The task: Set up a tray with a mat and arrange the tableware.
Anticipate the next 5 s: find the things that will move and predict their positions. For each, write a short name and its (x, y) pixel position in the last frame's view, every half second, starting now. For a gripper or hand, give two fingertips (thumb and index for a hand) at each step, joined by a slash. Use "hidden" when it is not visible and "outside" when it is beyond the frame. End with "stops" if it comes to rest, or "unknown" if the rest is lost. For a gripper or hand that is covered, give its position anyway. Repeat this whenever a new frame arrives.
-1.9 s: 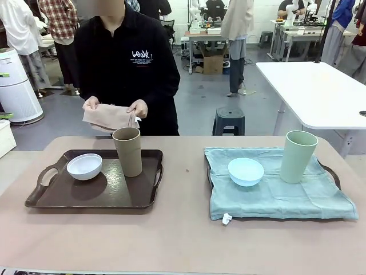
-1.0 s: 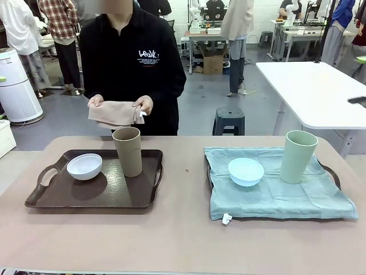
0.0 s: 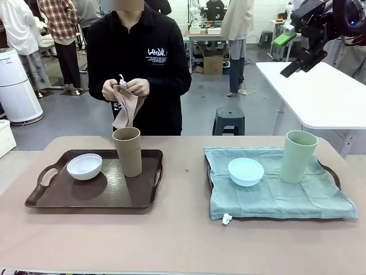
beige cloth mat: (127, 106) (123, 103) (119, 99) (119, 98) (125, 98) (126, 96) (121, 100) (124, 103) (130, 103) stops
hand on the left: (117, 87)/(117, 92) (112, 82)/(111, 87) (107, 72)/(108, 77) (110, 58)/(114, 63) (110, 59)/(115, 64) (102, 64)/(108, 69) (104, 67)/(107, 71) (112, 70)/(112, 74) (120, 69)/(119, 74) (125, 67)/(124, 72) (126, 69)/(124, 72)
hand on the right: (127, 84)/(128, 89) (133, 86)/(133, 91) (137, 90)/(137, 96) (134, 92)/(134, 97) (136, 75)/(133, 78) (144, 64)/(142, 67) (142, 76)/(142, 78) (130, 74)/(128, 78) (125, 69)/(120, 74) stops
robot's left gripper: outside (1, 84)/outside (37, 95)/(4, 107) (50, 95)/(19, 107) (58, 94)/(29, 107) (65, 110)/(35, 121) (80, 126)/(51, 135) (77, 125)/(48, 134) (76, 134)/(49, 138) (76, 135)/(51, 137) (78, 138)/(55, 134)
robot's right gripper: (284, 75)/(276, 47) (263, 81)/(254, 64) (214, 107)/(207, 108) (196, 109)/(200, 116) (189, 113)/(196, 122) (175, 128)/(182, 137) (161, 133)/(166, 143) (161, 134)/(166, 144) (149, 141)/(155, 151) (148, 142)/(154, 152) (137, 148)/(140, 156)

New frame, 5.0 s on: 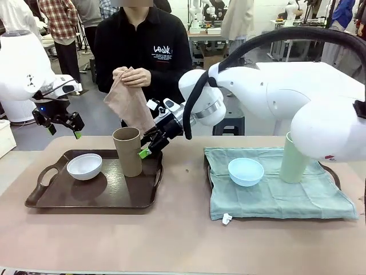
white bowl: (85, 167) (85, 167) (85, 167) (85, 167) (84, 164) (84, 161) (84, 157) (68, 129) (50, 95) (51, 100) (50, 100)
tall brown cup: (128, 152) (128, 152) (128, 152) (128, 152) (127, 151) (127, 149) (126, 148) (116, 121) (104, 88) (106, 93) (105, 92)
beige cloth mat: (130, 103) (124, 102) (129, 105) (131, 104) (132, 104) (133, 105) (134, 107) (130, 108) (125, 109) (106, 128) (98, 158)
hand on the left: (126, 69)/(124, 72) (124, 65)/(121, 70) (129, 73)/(124, 75) (130, 68)/(125, 72) (124, 67)/(121, 72) (113, 67)/(112, 74) (103, 68)/(103, 76) (90, 70)/(91, 78) (77, 72)/(78, 81) (43, 116)/(51, 124) (21, 158)/(20, 165)
hand on the right: (127, 71)/(122, 77) (126, 68)/(120, 71) (131, 74)/(127, 78) (132, 70)/(129, 75) (140, 69)/(139, 74) (153, 71)/(153, 76) (166, 72)/(166, 78) (169, 75)/(168, 81) (170, 80)/(166, 84) (156, 119)/(154, 124) (148, 153)/(145, 160)
robot's left gripper: (78, 138)/(55, 134) (77, 152)/(55, 150) (85, 158)/(63, 156) (88, 165)/(67, 164) (84, 167)/(70, 167) (78, 167)/(74, 167) (73, 160)/(72, 160) (48, 123)/(47, 123) (35, 97)/(33, 97) (36, 102)/(35, 102) (36, 102)/(35, 102)
robot's right gripper: (137, 148)/(140, 156) (131, 150)/(135, 159) (129, 151)/(133, 160) (126, 152)/(130, 160) (126, 156)/(128, 159) (126, 158)/(127, 158) (125, 150)/(131, 159) (115, 114)/(120, 124) (105, 89)/(110, 103) (107, 94)/(112, 108) (107, 92)/(112, 106)

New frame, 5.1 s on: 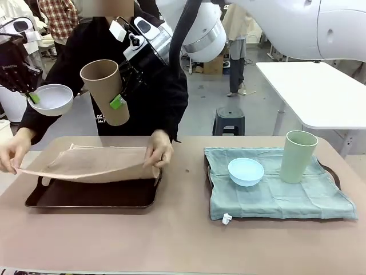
white bowl: (50, 100) (50, 100) (50, 100) (50, 100) (50, 100) (50, 100) (50, 100) (52, 104) (53, 109) (65, 147) (65, 146)
tall brown cup: (105, 92) (105, 92) (105, 92) (105, 92) (105, 92) (105, 92) (105, 92) (107, 94) (109, 97) (127, 128) (126, 129)
beige cloth mat: (96, 164) (95, 177) (95, 184) stops
hand on the left: (17, 167)/(14, 173) (26, 167)/(25, 175) (58, 153)/(47, 161) (85, 144)/(70, 151) (103, 141)/(94, 146) (121, 137)/(117, 142) (119, 136)/(116, 142) (124, 136)/(121, 141) (131, 135)/(127, 140) outside outside
hand on the right: (147, 159)/(144, 167) (150, 161)/(151, 170) (159, 151)/(162, 157) (164, 144)/(168, 148) (168, 140)/(172, 145) (172, 136)/(176, 142) (171, 136)/(174, 142) (176, 136)/(179, 141) (182, 135)/(186, 140) (196, 135)/(200, 139) (192, 135)/(196, 139)
robot's left gripper: (36, 102)/(35, 102) (36, 102)/(35, 102) (36, 102)/(35, 102) (36, 102)/(35, 102) (36, 102)/(35, 102) (36, 102)/(35, 102) (36, 102)/(35, 102) (36, 102)/(35, 102) (38, 109)/(36, 109) (52, 149)/(51, 149) (52, 148)/(51, 148)
robot's right gripper: (107, 92)/(112, 106) (107, 92)/(112, 106) (107, 92)/(112, 106) (107, 92)/(112, 106) (106, 92)/(112, 106) (106, 92)/(112, 106) (106, 92)/(112, 106) (106, 92)/(112, 106) (109, 97)/(115, 111) (126, 128)/(131, 140) (125, 130)/(131, 142)

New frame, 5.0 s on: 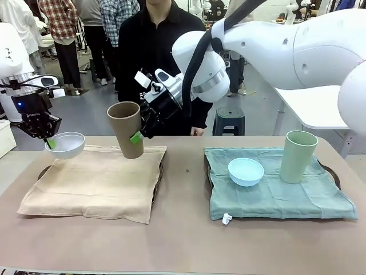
white bowl: (65, 146) (77, 154) (80, 157) (83, 160) (86, 163) stops
tall brown cup: (126, 129) (128, 145) (129, 148) (131, 151) (132, 155) (134, 154) stops
robot's left gripper: (52, 148)/(51, 148) (64, 155)/(63, 155) (72, 159)/(72, 159) (74, 158)/(73, 158) (77, 162)/(69, 162) (78, 162)/(65, 162) (73, 158)/(55, 158) (53, 143)/(33, 143) (36, 126)/(13, 123) (24, 112)/outside (30, 120)/(5, 115)
robot's right gripper: (125, 130)/(131, 142) (124, 145)/(133, 157) (124, 149)/(133, 161) (128, 156)/(136, 167) (128, 153)/(138, 166) (130, 152)/(138, 163) (141, 144)/(145, 155) (155, 139)/(157, 149) (177, 123)/(165, 128) (212, 117)/(179, 127) (210, 114)/(183, 123)

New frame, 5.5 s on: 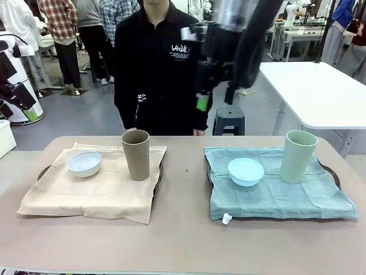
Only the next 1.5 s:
hand on the left: (136, 131)/(133, 138) (139, 131)/(136, 138) (141, 131)/(138, 137) (144, 131)/(141, 137)
hand on the right: (194, 135)/(198, 139) (197, 135)/(201, 139) (200, 135)/(203, 139) (202, 135)/(206, 139)
robot's left gripper: (34, 120)/(11, 117) (33, 120)/(9, 116) (38, 117)/(15, 116) (48, 110)/(34, 122)
robot's right gripper: (226, 104)/(200, 110) (210, 111)/(183, 118) (213, 105)/(185, 104) (283, 96)/(263, 76)

